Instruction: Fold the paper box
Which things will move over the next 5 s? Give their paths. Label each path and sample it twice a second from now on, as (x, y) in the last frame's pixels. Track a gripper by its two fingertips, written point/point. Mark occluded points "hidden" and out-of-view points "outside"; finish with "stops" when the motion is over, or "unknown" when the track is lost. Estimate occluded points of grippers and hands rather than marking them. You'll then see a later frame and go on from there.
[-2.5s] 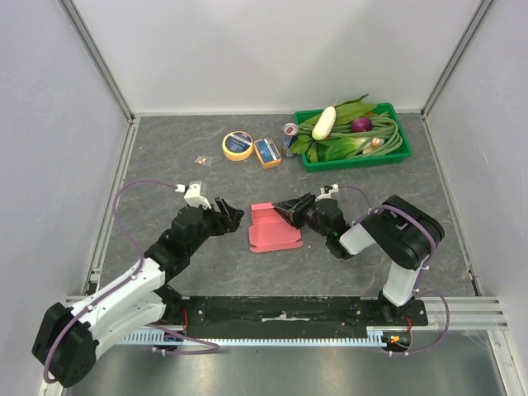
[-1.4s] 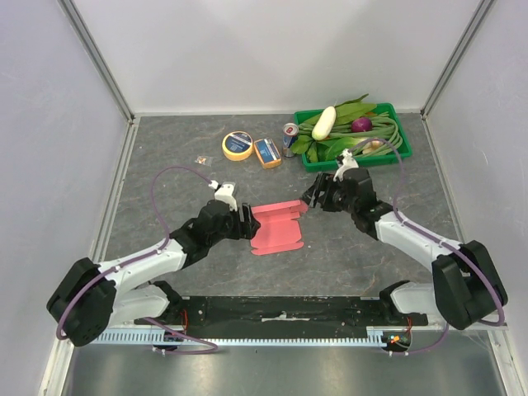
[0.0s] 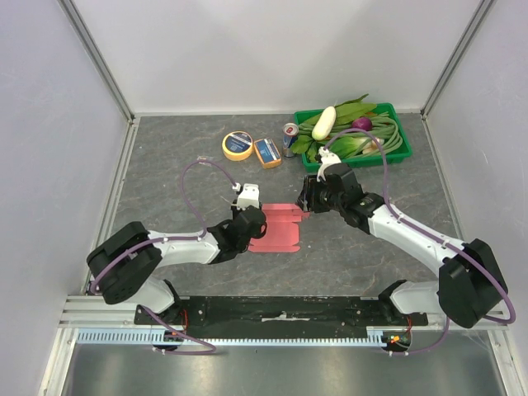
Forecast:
robot's right gripper: (297, 201)/(309, 200) (296, 202)/(306, 202) (292, 210)/(302, 211) (289, 201)/(298, 202) (286, 201)/(294, 202) (289, 200)/(298, 201) (289, 204)/(298, 205) (284, 204)/(294, 206) (281, 202)/(287, 205) (284, 205)/(284, 205) (294, 209)/(307, 212)

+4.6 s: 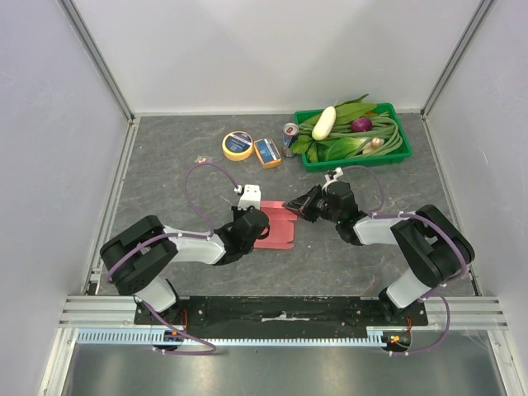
pink paper box: (274, 224) (273, 226) (272, 228) (272, 229) (272, 229) (272, 230) (271, 231) (270, 232) stops
robot's left gripper: (250, 210)/(250, 210) (248, 214)/(248, 214) (247, 217)/(247, 217) stops
robot's right gripper: (285, 205)/(285, 205) (299, 213)/(310, 214) (302, 223)/(302, 223) (301, 216)/(301, 216) (304, 216)/(304, 216) (301, 218)/(301, 218) (288, 217)/(288, 217) (295, 215)/(296, 215) (297, 220)/(302, 217) (295, 217)/(303, 212) (292, 216)/(292, 216)

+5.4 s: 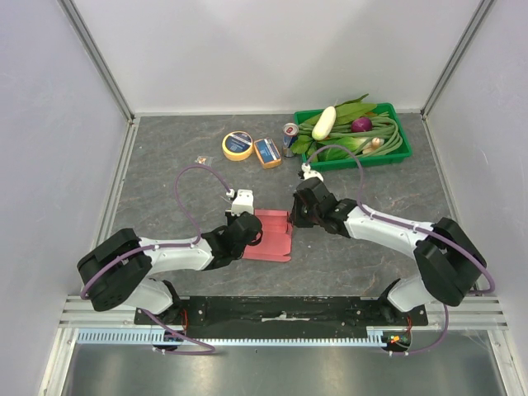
robot's right gripper: (290, 219)/(290, 219) (290, 223)/(296, 221) (320, 210)/(328, 209) (291, 228)/(299, 224) (285, 225)/(292, 220) (283, 219)/(288, 215) (283, 213)/(285, 211) (284, 209)/(284, 209) (285, 210)/(285, 210) (287, 214)/(294, 212) (296, 214)/(318, 208)

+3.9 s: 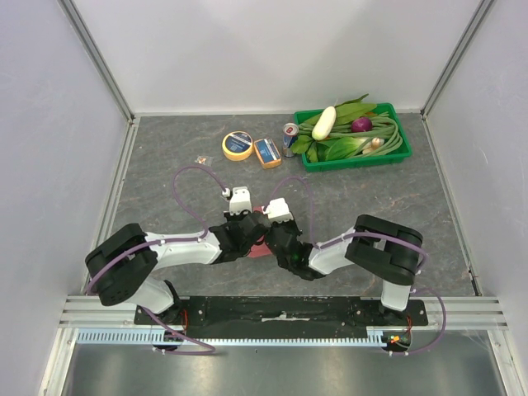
robot's left gripper: (245, 220)/(245, 220) (247, 221)/(247, 221) (247, 221)/(247, 221) (247, 221)/(247, 221) (248, 219)/(248, 219) (248, 216)/(248, 216) (247, 214)/(248, 214) (237, 228)/(256, 228) (232, 212)/(243, 209) (243, 214)/(252, 212) (245, 214)/(249, 212)
robot's right gripper: (285, 211)/(285, 211) (287, 212)/(288, 212) (291, 218)/(313, 212) (287, 203)/(306, 199) (275, 206)/(288, 205) (279, 208)/(285, 208) (279, 207)/(286, 209) (284, 203)/(301, 205) (285, 208)/(298, 209) (284, 213)/(292, 213) (286, 215)/(291, 215)

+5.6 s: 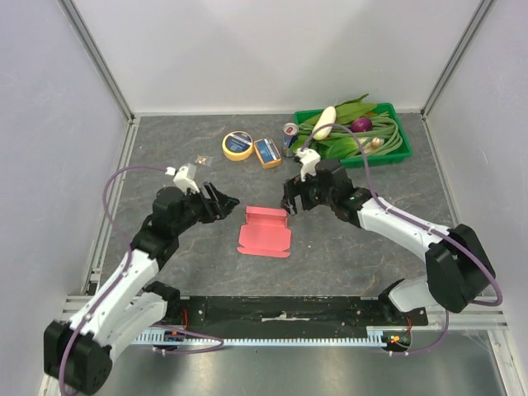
pink paper box: (265, 232) (265, 232) (262, 233) (271, 218) (277, 218) (290, 214) (291, 214) (291, 212) (284, 203) (268, 211) (276, 225)
robot's left gripper: (223, 203)/(237, 201) (212, 223)/(225, 222) (213, 228)/(225, 227) (213, 228)/(225, 228) (214, 228)/(226, 228) (223, 229)/(234, 227) (264, 237)/(277, 228) (281, 234)/(285, 229) (274, 217)/(274, 217) (246, 209)/(246, 209) (268, 212)/(268, 214)
robot's right gripper: (281, 204)/(300, 193) (264, 216)/(271, 201) (267, 219)/(271, 212) (283, 210)/(288, 208) (283, 218)/(294, 221) (302, 209)/(316, 214) (302, 207)/(314, 213) (301, 208)/(312, 213) (306, 205)/(324, 208) (323, 190)/(345, 190) (330, 195)/(355, 195)

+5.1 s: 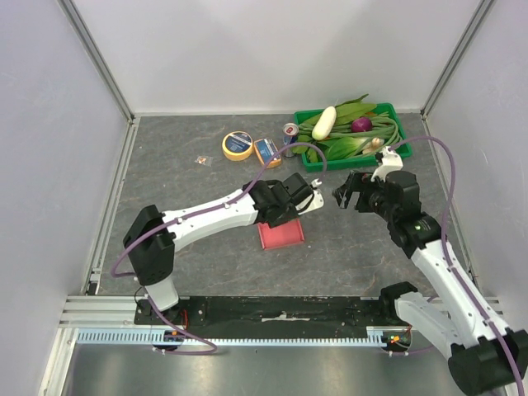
small clear plastic bag: (203, 160) (203, 160) (203, 160) (203, 160) (202, 161) (201, 166) (200, 171) (206, 179) (255, 212) (295, 239) hidden
robot's left gripper: (270, 204)/(275, 218) (187, 151)/(217, 155) (184, 167)/(199, 151) (192, 163)/(203, 146) (193, 169)/(202, 157) (194, 164)/(197, 160) (190, 172)/(190, 172) (197, 173)/(197, 173) (259, 204)/(259, 204) (298, 229)/(298, 229) (278, 213)/(293, 218)
robot's right gripper: (335, 191)/(359, 192) (338, 188)/(363, 190) (336, 189)/(361, 191) (335, 190)/(360, 191) (335, 191)/(360, 192) (335, 192)/(359, 194) (334, 196)/(358, 198) (333, 199)/(357, 201) stops

